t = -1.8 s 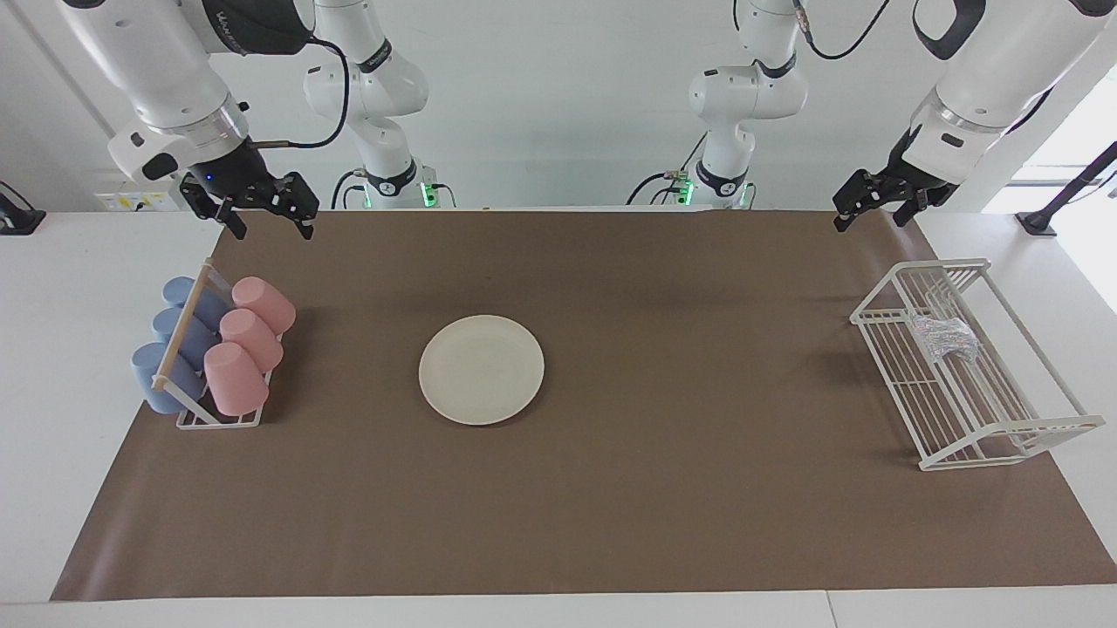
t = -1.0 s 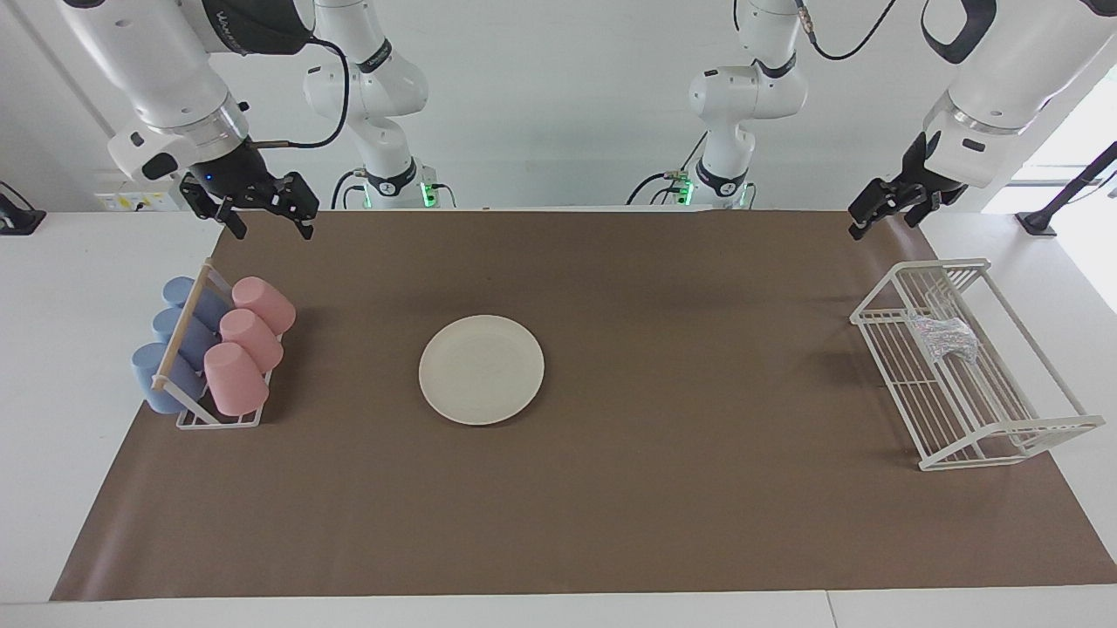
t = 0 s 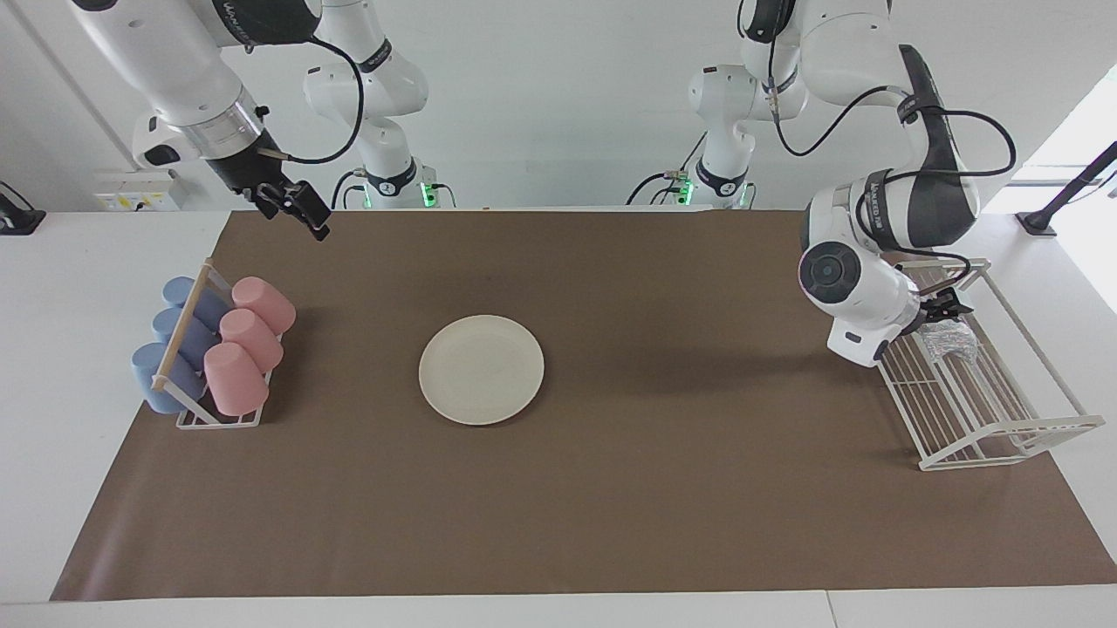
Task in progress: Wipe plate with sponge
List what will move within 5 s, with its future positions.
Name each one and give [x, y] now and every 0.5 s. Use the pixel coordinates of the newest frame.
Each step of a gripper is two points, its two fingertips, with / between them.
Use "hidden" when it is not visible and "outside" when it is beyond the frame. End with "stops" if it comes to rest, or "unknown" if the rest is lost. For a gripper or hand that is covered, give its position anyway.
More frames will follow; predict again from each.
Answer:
silver mesh sponge: [944, 338] [944, 338] [948, 340] [950, 340] hidden [822, 279] [751, 260] [672, 225] [615, 196] [594, 184] [590, 180]
robot's left gripper: [896, 335]/[957, 315] [905, 353]/[965, 336] [918, 348]/[958, 337] [940, 339]/[944, 338] [919, 323]/[923, 321] [842, 286]/[845, 285] [772, 262]/[773, 262] [699, 223]/[699, 225] [633, 195]/[633, 197] [609, 183]/[609, 186] [608, 181]/[609, 183]
robot's right gripper: [275, 216]/[322, 236] [316, 205]/[350, 236] [381, 183]/[398, 225] [421, 171]/[431, 215] [433, 165]/[445, 207] [436, 164]/[448, 207] [441, 164]/[454, 205] [456, 164]/[472, 203] [523, 159]/[532, 196] [577, 151]/[585, 185] [577, 157]/[585, 190]

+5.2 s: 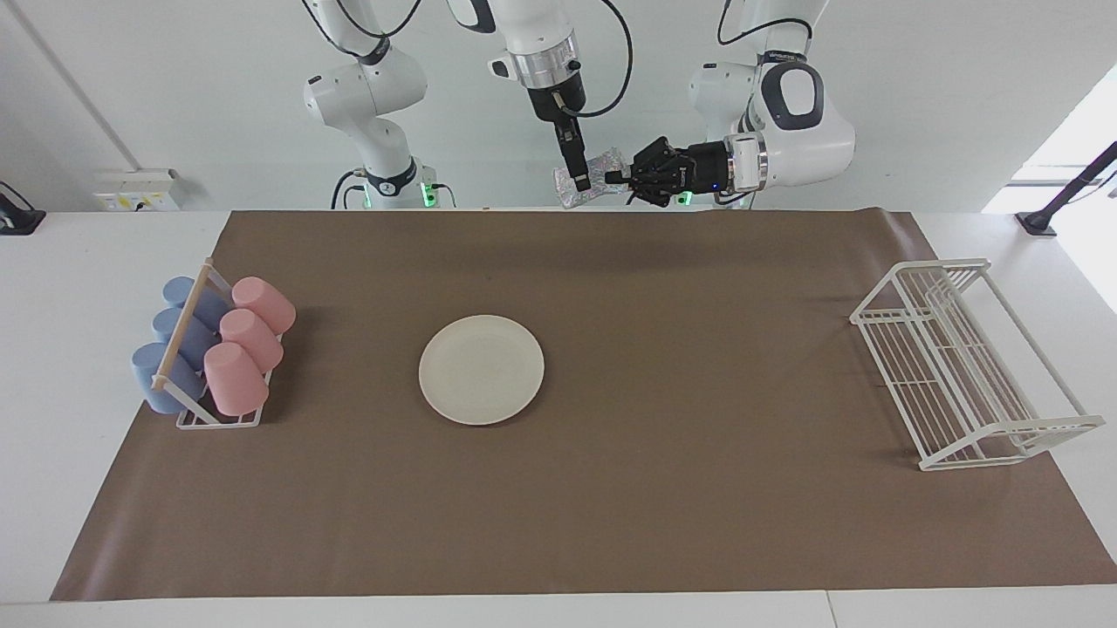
silver mesh sponge: [590, 180] [590, 178] [589, 177] [577, 190] [549, 235] [522, 305] [488, 353] [465, 361] [477, 359] stops
robot's left gripper: [609, 180]/[609, 182] [608, 178]/[608, 181] [607, 176]/[607, 178] [610, 161]/[614, 189] [619, 162]/[626, 199] [648, 193]/[668, 221] [678, 215]/[712, 236] [701, 235]/[741, 245] stops
robot's right gripper: [578, 158]/[585, 189] [586, 165]/[593, 189] [589, 180]/[590, 184] [587, 182]/[589, 185] [547, 259]/[549, 262] [508, 345]/[510, 348] [494, 352]/[496, 354] [461, 364]/[463, 366] [502, 353]/[504, 355] [486, 362]/[488, 364] [468, 369]/[470, 371]

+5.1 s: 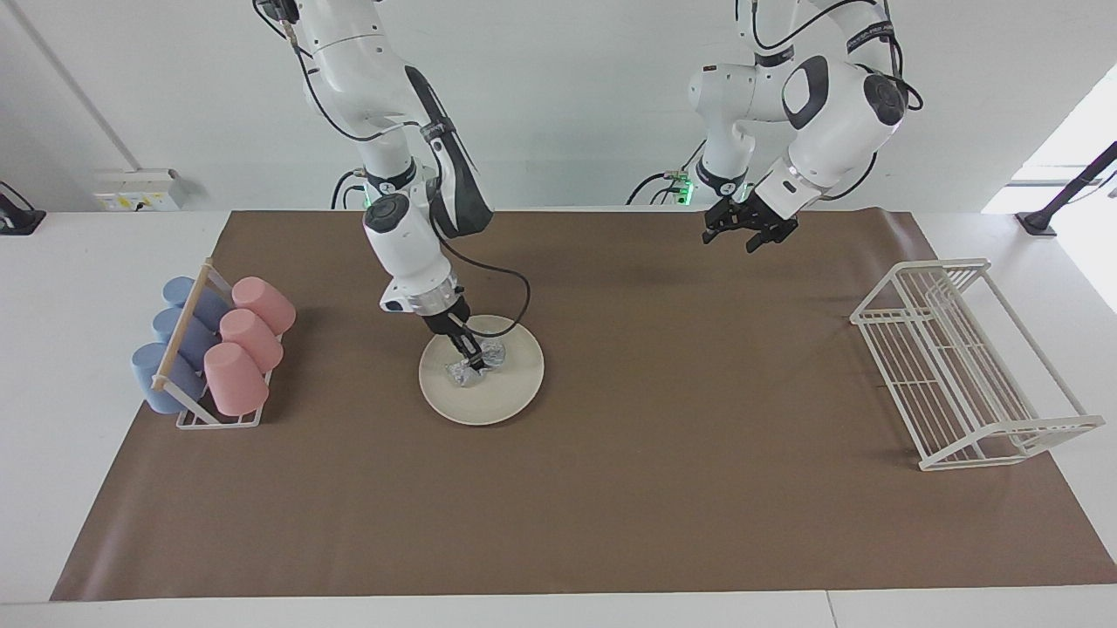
silver mesh sponge: [477, 361] [502, 353] [480, 360] [494, 351] [527, 333] [532, 255] [563, 202] [580, 188] stops
robot's left gripper: [707, 241]/[747, 249] [707, 241]/[747, 249] [708, 244]/[749, 252] [708, 245]/[749, 253] [709, 246]/[749, 253] [683, 235]/[712, 246] [663, 208]/[674, 227] [634, 176]/[642, 202] [608, 169]/[620, 198] [606, 187]/[608, 190] [606, 187]/[607, 188]
robot's right gripper: [476, 366]/[478, 368] [501, 356]/[503, 358] [469, 369]/[471, 371] [504, 354]/[506, 357] [521, 343]/[523, 346] [538, 262]/[540, 265] [564, 199]/[565, 203] [578, 195]/[579, 199] stops

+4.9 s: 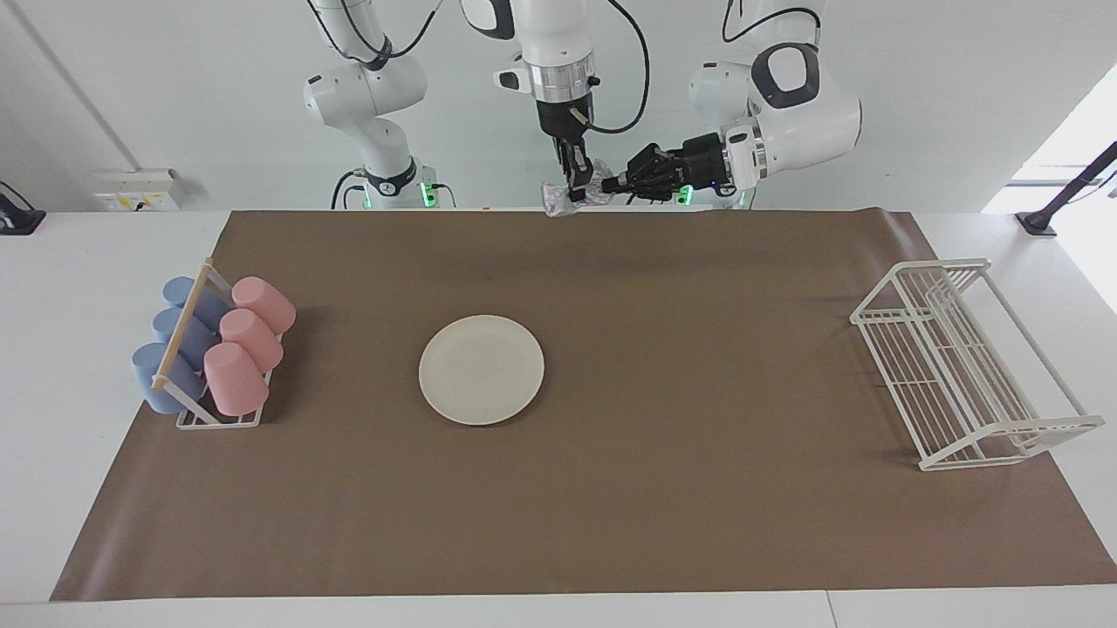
silver mesh sponge: [579, 188] [581, 191] [606, 217] [650, 246] [708, 258] [786, 250] [865, 268] [929, 296] [946, 332] stops
robot's left gripper: [606, 188]/[607, 189] [607, 187]/[607, 189] [633, 208]/[634, 209] [666, 236]/[668, 236] [721, 248]/[722, 248] [786, 234]/[788, 234] [863, 254]/[865, 253] [912, 288]/[915, 287] [933, 329]/[935, 328] stops
robot's right gripper: [576, 195]/[578, 199] [513, 196]/[541, 220] [409, 213]/[460, 231] [314, 232]/[372, 239] [253, 240]/[315, 238] [240, 243]/[304, 236] [237, 239]/[300, 233] stops

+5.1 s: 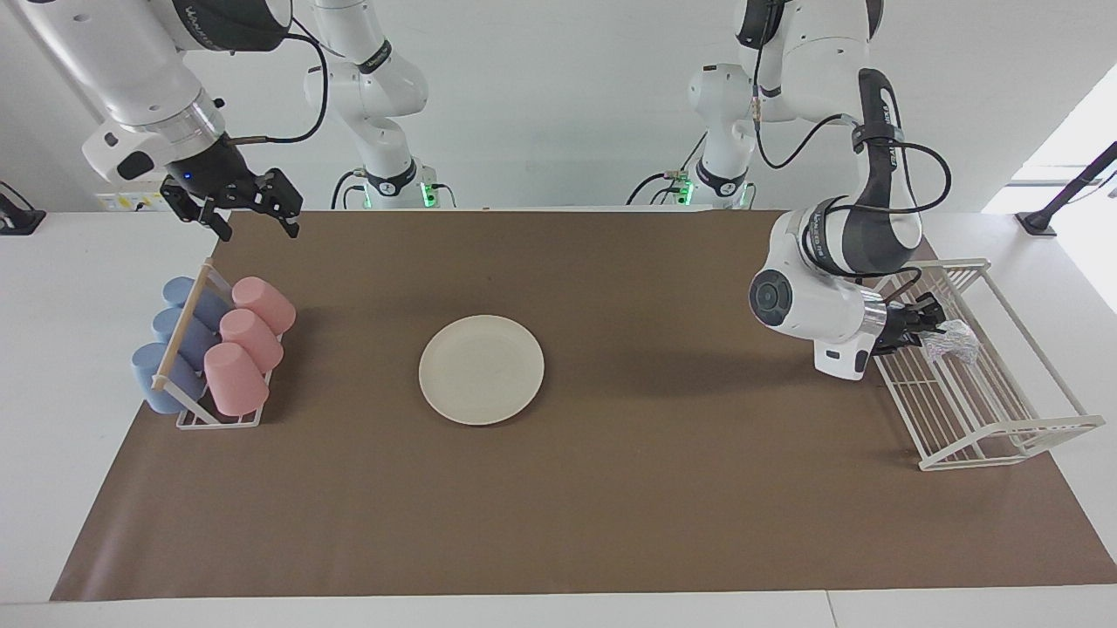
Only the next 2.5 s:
robot's left gripper: [924, 339]/[943, 327] [904, 348]/[953, 317] [853, 330]/[904, 299] [846, 256]/[897, 236] [834, 227]/[883, 214] [832, 230]/[882, 219]

